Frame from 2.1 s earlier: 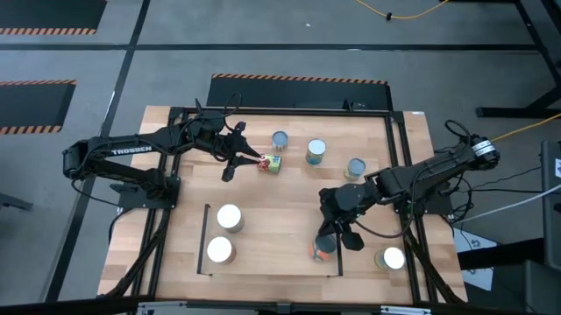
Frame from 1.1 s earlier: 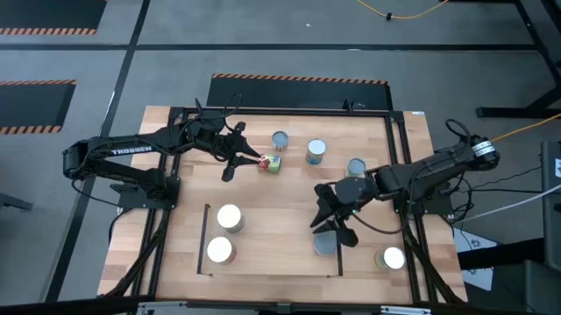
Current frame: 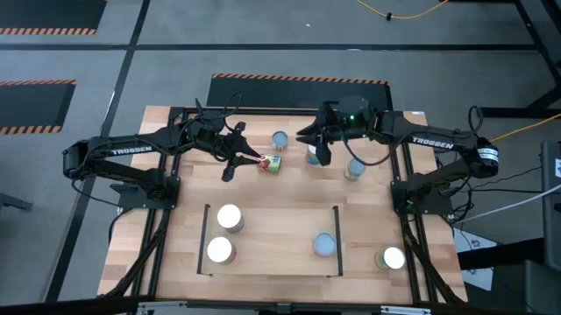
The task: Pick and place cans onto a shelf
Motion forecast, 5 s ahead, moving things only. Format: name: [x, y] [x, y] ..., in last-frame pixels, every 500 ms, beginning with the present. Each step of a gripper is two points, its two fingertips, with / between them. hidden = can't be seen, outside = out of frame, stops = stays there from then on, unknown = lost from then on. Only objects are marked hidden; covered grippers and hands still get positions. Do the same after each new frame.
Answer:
small can with silver lid: [280, 141] [280, 141] [280, 141] [280, 141] [280, 141] [280, 141] [280, 142] [281, 143] [281, 141] [281, 129] [293, 142]
robot's right gripper: [296, 139]/[297, 134] [291, 113]/[293, 110] [279, 121]/[281, 119] [278, 129]/[280, 126] [285, 130]/[287, 127] [284, 134]/[287, 131] [284, 138]/[287, 135] [285, 136]/[286, 136] [283, 133]/[283, 132] [282, 120]/[283, 119] [294, 134]/[294, 133]

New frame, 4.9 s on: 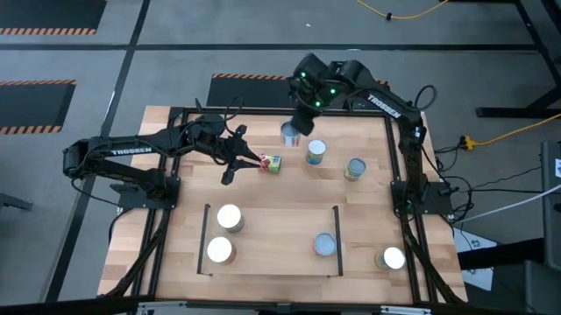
small can with silver lid: [290, 134] [303, 176] [323, 201] [323, 207] [325, 215] stops
robot's right gripper: [292, 125]/[292, 125] [301, 166]/[301, 165] [320, 191]/[319, 190] [320, 197]/[320, 196] [322, 206]/[322, 205] [323, 208]/[322, 205] stops

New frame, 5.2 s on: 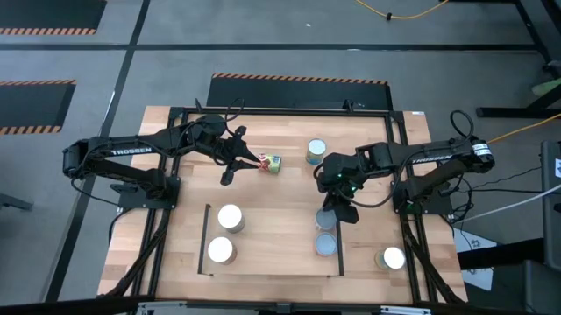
robot's left gripper: [260, 162]/[259, 167] [260, 158]/[259, 163] [259, 146]/[259, 151] [259, 145]/[259, 150] [259, 145]/[259, 150] [259, 145]/[259, 150] [259, 145]/[259, 150] [259, 145]/[259, 150] [259, 145]/[259, 150] [259, 144]/[260, 149] [264, 134]/[265, 139]
robot's right gripper: [324, 211]/[324, 208] [326, 214]/[325, 211] [326, 214]/[325, 211] [326, 216]/[325, 213] [326, 217]/[325, 214] [314, 180]/[314, 176] [304, 153]/[306, 145] [335, 175]/[338, 160] [365, 188]/[370, 173] [377, 229]/[380, 216] [388, 247]/[391, 233]

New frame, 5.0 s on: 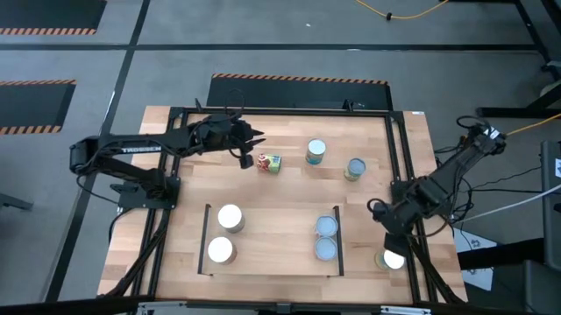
yellow and teal can: [389, 258] [389, 258] [389, 258] [389, 258] [387, 258] [385, 254] [373, 249] [360, 243] [334, 254] [308, 235] [305, 242]
robot's right gripper: [388, 247]/[391, 233] [390, 254]/[393, 239] [390, 254]/[391, 240] [391, 247]/[391, 247] [389, 246]/[389, 246] [397, 245]/[397, 245] [398, 236]/[398, 236] [376, 227]/[376, 227] [343, 234]/[343, 234] [318, 219]/[318, 219] [312, 225]/[312, 225]

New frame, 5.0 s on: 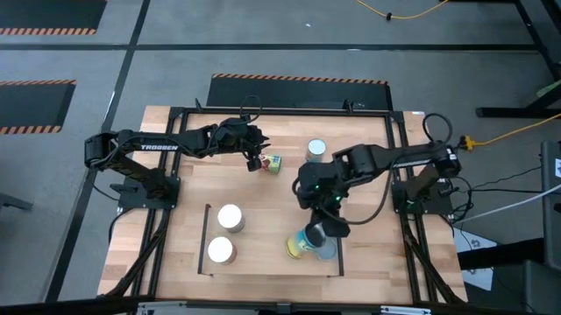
robot's right gripper: [312, 225]/[312, 225] [309, 225]/[309, 224] [308, 225]/[308, 224] [308, 226]/[307, 223] [310, 228]/[309, 225] [328, 200]/[327, 196] [349, 166]/[349, 163] [355, 158]/[356, 155] stops

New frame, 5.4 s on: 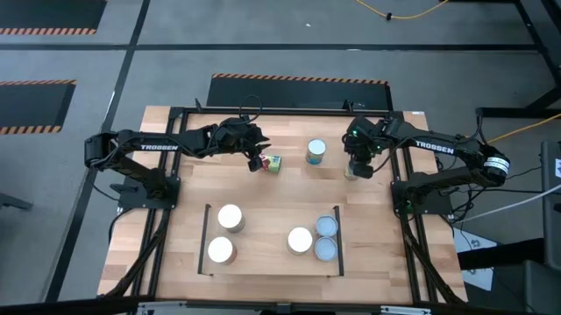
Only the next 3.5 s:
green and cream can: [354, 170] [354, 169] [353, 169] [350, 163] [334, 146] [313, 167] [303, 195] [302, 205]
robot's right gripper: [354, 158]/[354, 155] [355, 158]/[355, 155] [354, 160]/[355, 158] [352, 155]/[352, 155] [342, 132]/[343, 132] [322, 150]/[322, 149] [305, 181]/[305, 180] [305, 198]/[305, 197]

